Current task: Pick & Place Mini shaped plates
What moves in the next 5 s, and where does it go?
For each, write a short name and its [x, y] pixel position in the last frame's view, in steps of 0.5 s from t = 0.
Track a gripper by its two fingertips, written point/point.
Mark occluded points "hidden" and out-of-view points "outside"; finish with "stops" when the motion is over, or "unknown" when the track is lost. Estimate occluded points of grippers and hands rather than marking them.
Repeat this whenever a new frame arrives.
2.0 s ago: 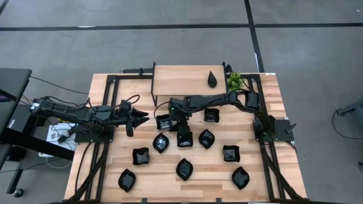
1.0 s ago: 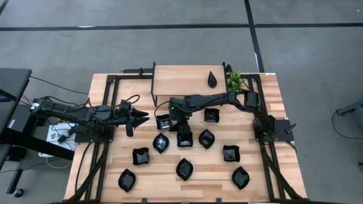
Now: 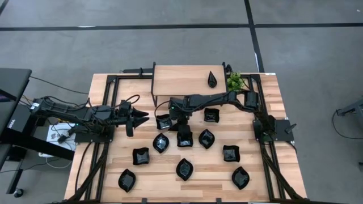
black teardrop dish: [177, 127] [178, 126] [181, 122] [185, 120] [181, 115] [185, 108] stops
robot's left gripper: [149, 114]/[149, 118] [149, 114]/[149, 118] [149, 114]/[149, 118] [149, 114]/[149, 118] [149, 114]/[149, 118] [149, 113]/[149, 117] [149, 113]/[149, 117] [149, 112]/[149, 117] [138, 103]/[138, 108] stops
robot's right gripper: [177, 124]/[177, 124] [178, 124]/[178, 124] [182, 118]/[182, 118] [187, 115]/[187, 115] [183, 109]/[183, 109] [201, 83]/[201, 83] [219, 76]/[219, 76] [221, 76]/[221, 76] [223, 76]/[223, 76] [220, 79]/[220, 79] [222, 81]/[222, 81]

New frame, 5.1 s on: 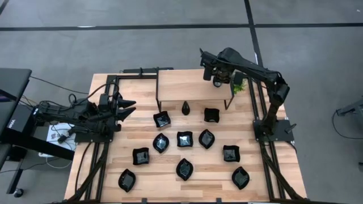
robot's left gripper: [136, 102]/[136, 108] [136, 102]/[136, 108] [136, 103]/[136, 108] [136, 103]/[136, 108] [137, 107]/[137, 112] [142, 113]/[141, 119] stops
robot's right gripper: [222, 82]/[222, 82] [222, 82]/[222, 82] [222, 80]/[223, 80] [219, 81]/[221, 81] [213, 99]/[215, 98] [193, 131]/[195, 129] [179, 127]/[181, 127] [184, 121]/[186, 120] [182, 121]/[184, 121] [183, 114]/[185, 114] [185, 115]/[187, 114]

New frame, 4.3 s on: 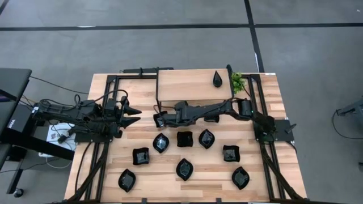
black teardrop dish: [185, 108] hidden hidden hidden hidden hidden hidden [186, 117] stops
robot's right gripper: [183, 116]/[185, 115] [184, 114]/[186, 113] [185, 114]/[187, 113] [185, 113]/[186, 112] [186, 115]/[188, 114] [186, 116]/[188, 116] [188, 122]/[189, 121] [188, 116]/[190, 115] [189, 117]/[190, 115] [186, 118]/[187, 116] [188, 118]/[190, 115]

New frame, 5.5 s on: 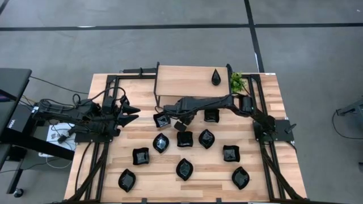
robot's right gripper: [187, 120]/[189, 117] [188, 117]/[190, 114] [193, 118]/[195, 114] [195, 119]/[197, 116] [200, 114]/[202, 111] [202, 108]/[203, 106] [204, 103]/[206, 100] [205, 101]/[206, 99] [197, 122]/[199, 119] [186, 123]/[187, 121] [189, 122]/[190, 120]

